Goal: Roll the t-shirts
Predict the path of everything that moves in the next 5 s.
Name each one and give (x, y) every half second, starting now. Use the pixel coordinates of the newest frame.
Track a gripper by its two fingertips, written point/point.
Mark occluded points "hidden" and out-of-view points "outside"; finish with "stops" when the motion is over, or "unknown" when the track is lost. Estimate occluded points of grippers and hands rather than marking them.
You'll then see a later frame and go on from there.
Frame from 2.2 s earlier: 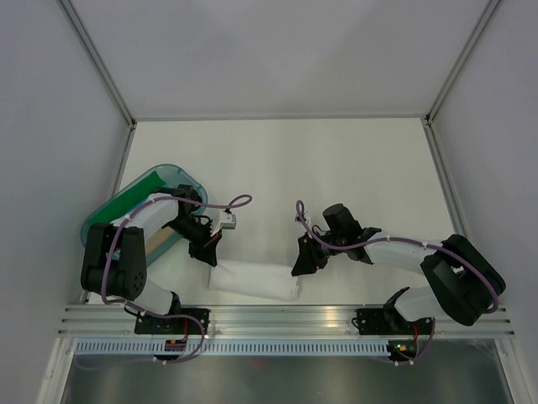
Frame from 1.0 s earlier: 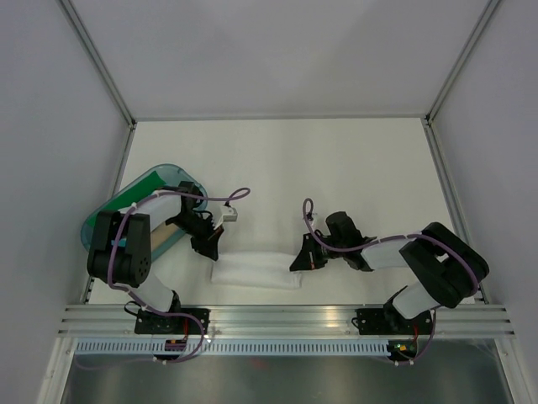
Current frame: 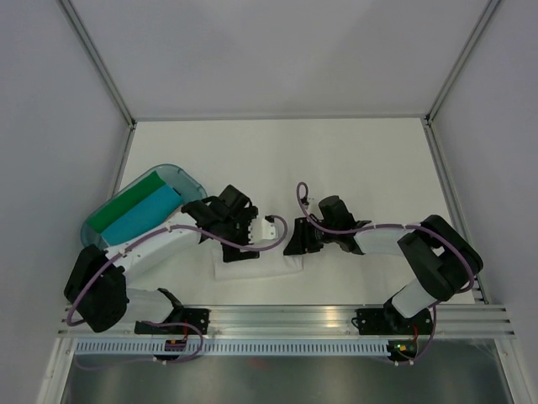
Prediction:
white rolled t-shirt: (257, 261) (258, 258) (259, 255) (262, 250) (263, 246) (263, 245) (263, 245) (263, 244) (262, 241) stops
robot's left gripper: (242, 230)/(243, 257) (252, 230)/(255, 257) (259, 234)/(261, 261) (256, 230)/(261, 256) (257, 224)/(260, 233) (256, 231)/(257, 234) (252, 221)/(258, 232) (218, 228)/(226, 236) (223, 239)/(223, 239) (218, 239)/(218, 239) (215, 237)/(220, 240)
robot's right gripper: (285, 252)/(292, 251) (285, 248)/(292, 247) (282, 239)/(289, 238) (288, 237)/(296, 236) (292, 234)/(301, 233) (296, 232)/(302, 232) (298, 227)/(306, 225) (288, 225)/(296, 221) (287, 223)/(287, 223) (288, 223)/(288, 223) (287, 220)/(292, 221)

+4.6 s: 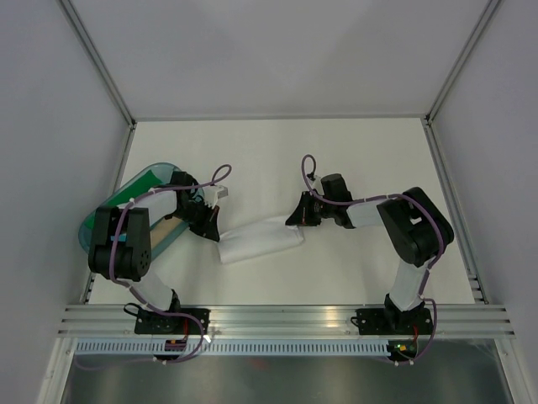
white rolled t-shirt: (261, 240) (262, 239) (261, 238) (262, 239) (263, 240) (265, 240) (266, 238) (246, 226) (229, 216) (185, 212) (161, 216)
robot's left gripper: (218, 239)/(218, 239) (215, 230)/(222, 235) (249, 221)/(257, 244) (258, 225)/(264, 250) (258, 228)/(265, 251) (261, 236)/(265, 252) (263, 240)/(264, 241) (244, 230)/(244, 231) (234, 210)/(235, 211) (170, 186)/(171, 187) (158, 219)/(158, 220)
robot's right gripper: (288, 223)/(288, 223) (288, 218)/(295, 219) (295, 205)/(308, 205) (302, 211)/(316, 211) (303, 213)/(317, 212) (305, 215)/(319, 214) (308, 214)/(322, 213) (313, 214)/(327, 214) (315, 216)/(329, 216) (317, 221)/(331, 220) (317, 222)/(331, 221)

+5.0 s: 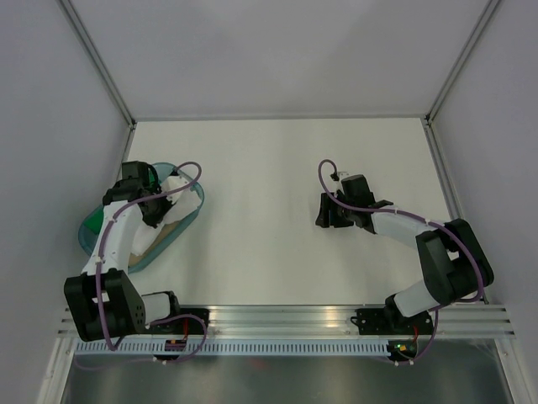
white rolled t-shirt: (161, 215) (159, 220) (157, 224) stops
robot's left gripper: (158, 218)/(159, 219) (150, 220)/(160, 229) (137, 201)/(152, 213) (107, 235)/(128, 236) (115, 240)/(133, 238) (107, 248)/(124, 245) (122, 245)/(122, 245) (118, 249)/(118, 249) (115, 250)/(121, 249) (99, 239)/(112, 237) (106, 234)/(115, 233)
robot's right gripper: (317, 222)/(331, 221) (317, 222)/(330, 221) (262, 171)/(273, 167) (179, 183)/(186, 179) (175, 186)/(180, 184) (177, 200)/(181, 198) (177, 200)/(177, 200) (179, 194)/(179, 194) (180, 195)/(183, 194) (181, 190)/(194, 184) (241, 157)/(259, 152)

